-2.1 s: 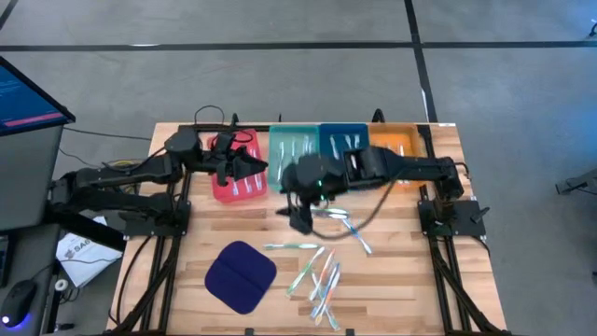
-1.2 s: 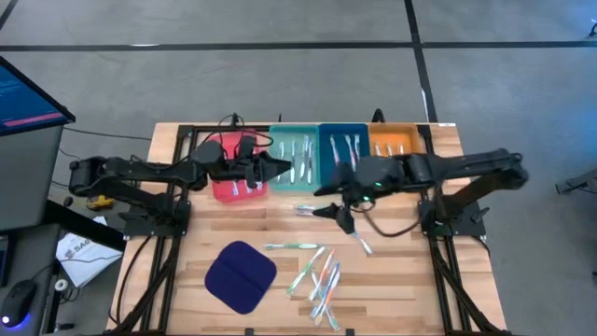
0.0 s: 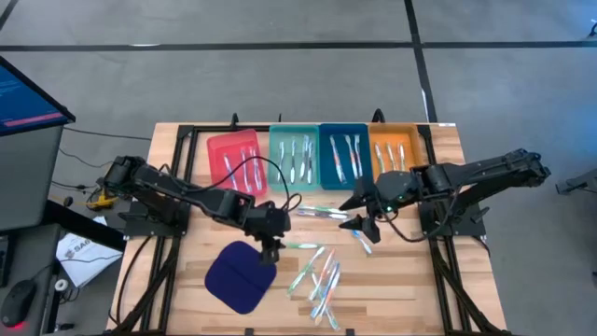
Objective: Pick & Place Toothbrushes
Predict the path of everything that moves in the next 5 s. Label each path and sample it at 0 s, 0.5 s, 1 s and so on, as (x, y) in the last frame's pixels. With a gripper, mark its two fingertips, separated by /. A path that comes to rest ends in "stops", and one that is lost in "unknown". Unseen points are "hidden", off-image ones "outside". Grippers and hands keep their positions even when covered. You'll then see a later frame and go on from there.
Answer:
green and white wrapped toothbrush: (291, 246) (291, 246) (291, 246) (291, 246) (291, 246) (291, 246) (291, 246) (291, 246) (291, 246) (290, 245) (284, 227)
robot's left gripper: (283, 237)/(284, 246) (280, 232)/(283, 241) (273, 230)/(277, 236) (270, 219)/(271, 224) (270, 224)/(270, 231) (270, 222)/(271, 229) (270, 222)/(271, 229) (270, 221)/(271, 228) (270, 222)/(271, 228) (271, 219)/(272, 225) (266, 203)/(264, 209)
robot's right gripper: (339, 226)/(339, 210) (325, 248)/(325, 232) (316, 246)/(316, 230) (308, 253)/(308, 237) (298, 258)/(297, 242) (300, 254)/(299, 239) (298, 254)/(298, 238) (302, 250)/(302, 234) (303, 253)/(302, 238) (307, 246)/(307, 244) (291, 240)/(291, 239)

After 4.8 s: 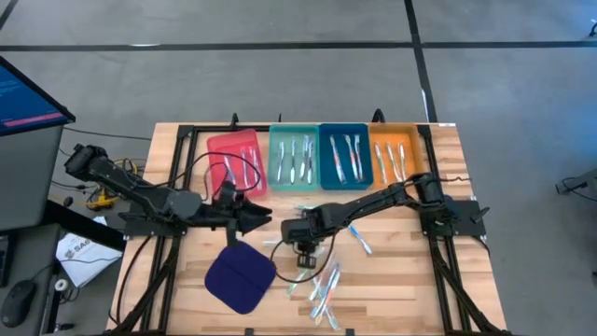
green and white wrapped toothbrush: (289, 244) (275, 201) (266, 165) (264, 140) (267, 156) (276, 194) (273, 212) (275, 213) (272, 206) (271, 202) (272, 201)
robot's left gripper: (272, 213)/(272, 219) (244, 185)/(240, 192) (238, 188)/(232, 194) (252, 166)/(248, 171) (258, 195)/(251, 184) (254, 210)/(253, 193) (269, 212)/(268, 196) (269, 217)/(268, 203) (277, 217)/(276, 204) (281, 207)/(280, 200) (280, 204)/(280, 203)
robot's right gripper: (300, 245)/(300, 244) (283, 220)/(284, 220) (277, 158)/(277, 157) (279, 159)/(279, 159) (281, 169)/(282, 168) (293, 187)/(293, 185) (287, 199)/(287, 198) (288, 198)/(288, 198) (287, 188)/(287, 187) stops

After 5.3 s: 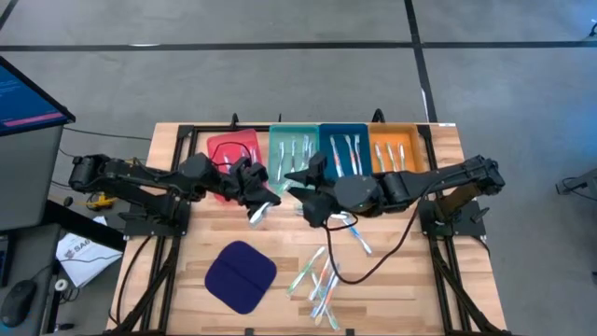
green and white wrapped toothbrush: (273, 200) (277, 187) (280, 175) (281, 170) (281, 166) (282, 162) (282, 165) (283, 163) (283, 163) (283, 164) (288, 168)
robot's left gripper: (280, 202)/(280, 201) (281, 193)/(281, 192) (282, 183)/(281, 182) (281, 185)/(281, 184) (284, 179)/(284, 179) (285, 173)/(285, 173) (287, 177)/(287, 177) (288, 173)/(288, 172) (288, 174)/(288, 174) (288, 174)/(288, 174) (289, 182)/(285, 180)
robot's right gripper: (286, 187)/(285, 175) (288, 182)/(293, 155) (301, 186)/(300, 160) (293, 171)/(298, 160) (293, 148)/(296, 153) (285, 151)/(286, 154) (284, 151)/(287, 155) (280, 148)/(283, 152) (274, 156)/(277, 159) (276, 159)/(276, 159) (277, 165)/(277, 166)

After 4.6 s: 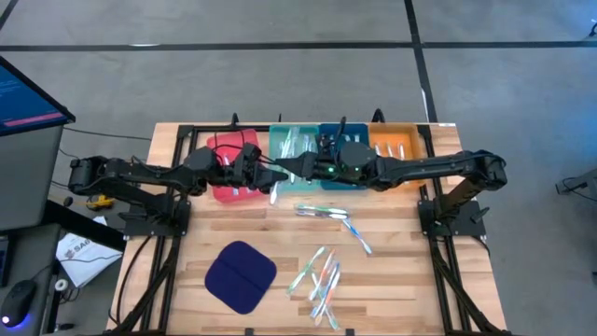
green and white wrapped toothbrush: (284, 165) (289, 169) (311, 160) (356, 156) (384, 152) (393, 155) (392, 161) (404, 164) (414, 167) stops
robot's left gripper: (288, 176)/(288, 175) (289, 180)/(285, 180) (290, 171)/(289, 172) (291, 187)/(290, 189) (291, 175)/(291, 176) (288, 158)/(290, 159) (289, 160)/(289, 160) (286, 148)/(287, 148) stops
robot's right gripper: (276, 161)/(276, 161) (281, 164)/(281, 164) (304, 155)/(304, 155) (357, 147)/(357, 147) (387, 128)/(388, 128) (384, 138)/(385, 138) (389, 152)/(389, 152) (412, 160)/(413, 160) (413, 163)/(416, 163) (412, 162)/(416, 162) (405, 158)/(417, 157)

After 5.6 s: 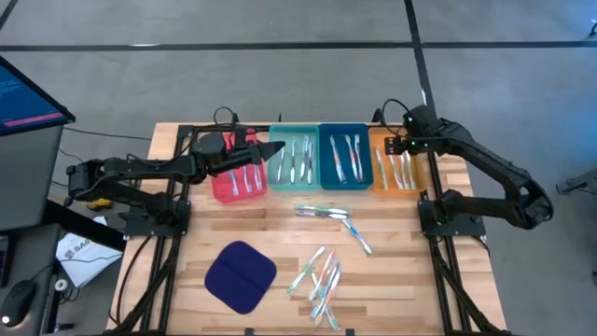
robot's left gripper: (284, 143)/(286, 143) (283, 141)/(285, 141) (283, 142)/(285, 142) (287, 153)/(288, 153) (281, 200)/(278, 200) (272, 231)/(266, 232) (270, 235)/(264, 236) (265, 227)/(258, 227) (263, 219)/(255, 220) stops
robot's right gripper: (393, 147)/(404, 147) (372, 146)/(380, 145) (355, 146)/(357, 144) (350, 143)/(349, 142) (339, 164)/(338, 164) (314, 202)/(317, 203) (298, 213)/(300, 214) (308, 182)/(303, 182) (312, 194)/(307, 195) (317, 245)/(313, 245) (317, 256)/(316, 251)

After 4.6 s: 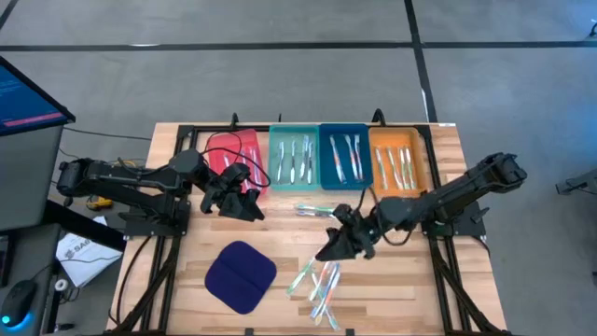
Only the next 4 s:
robot's left gripper: (263, 219)/(255, 220) (263, 219)/(255, 220) (265, 223)/(256, 225) (278, 215)/(273, 218) (288, 229)/(287, 231) (281, 237)/(276, 241) stops
robot's right gripper: (317, 256)/(314, 255) (321, 254)/(320, 249) (325, 262)/(323, 257) (332, 285)/(328, 281) (343, 280)/(339, 277) (332, 281)/(328, 279) (335, 280)/(320, 271) (328, 276)/(316, 269) (323, 278)/(315, 272)

